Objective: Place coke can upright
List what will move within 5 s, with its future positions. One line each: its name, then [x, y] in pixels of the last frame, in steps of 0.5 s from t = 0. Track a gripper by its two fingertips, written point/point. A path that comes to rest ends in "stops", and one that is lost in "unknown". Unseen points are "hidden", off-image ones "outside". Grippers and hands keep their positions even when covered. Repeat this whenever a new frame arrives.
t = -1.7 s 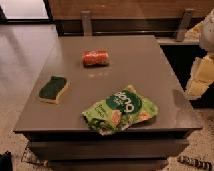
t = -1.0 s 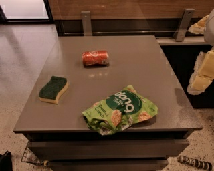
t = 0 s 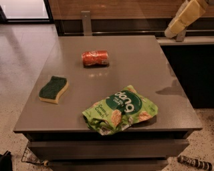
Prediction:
robot gripper: [168, 34]/[175, 0] [153, 34]/[159, 0] [137, 33]/[143, 0] [123, 36]/[127, 6] [116, 44]/[116, 18] [106, 50]/[107, 25] [98, 56]/[99, 31] [94, 61]/[94, 36] [97, 64]/[98, 40] [97, 67]/[97, 44] [97, 70]/[97, 46]

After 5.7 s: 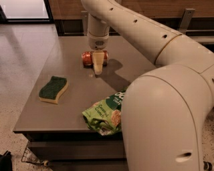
red coke can: [95, 58] [95, 59] [96, 59] [96, 59] [101, 57] [108, 53] [114, 49] [116, 44] [114, 41] [111, 39] [106, 39]
robot gripper: [98, 73]/[97, 49] [96, 70]/[96, 53] [96, 68]/[95, 55] [96, 68]/[95, 55] [100, 66]/[99, 52] [106, 62]/[105, 48] [111, 58]/[111, 44] [111, 52]/[112, 39] [109, 48]/[111, 35] [105, 47]/[109, 33] [101, 46]/[105, 32]

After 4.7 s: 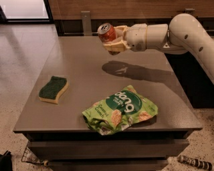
red coke can: [110, 39] [106, 39] [103, 41] [95, 48] [92, 50] [92, 51] [92, 52] [95, 50] [95, 51] [94, 53] [95, 53]
robot gripper: [104, 46]/[108, 32] [100, 47]/[104, 33] [98, 48]/[102, 34] [90, 53]/[94, 40] [86, 55]/[91, 43] [86, 56]/[91, 44] [86, 56]/[91, 44] [88, 54]/[93, 43] [89, 55]/[94, 44] [88, 57]/[93, 46] [88, 57]/[94, 46]

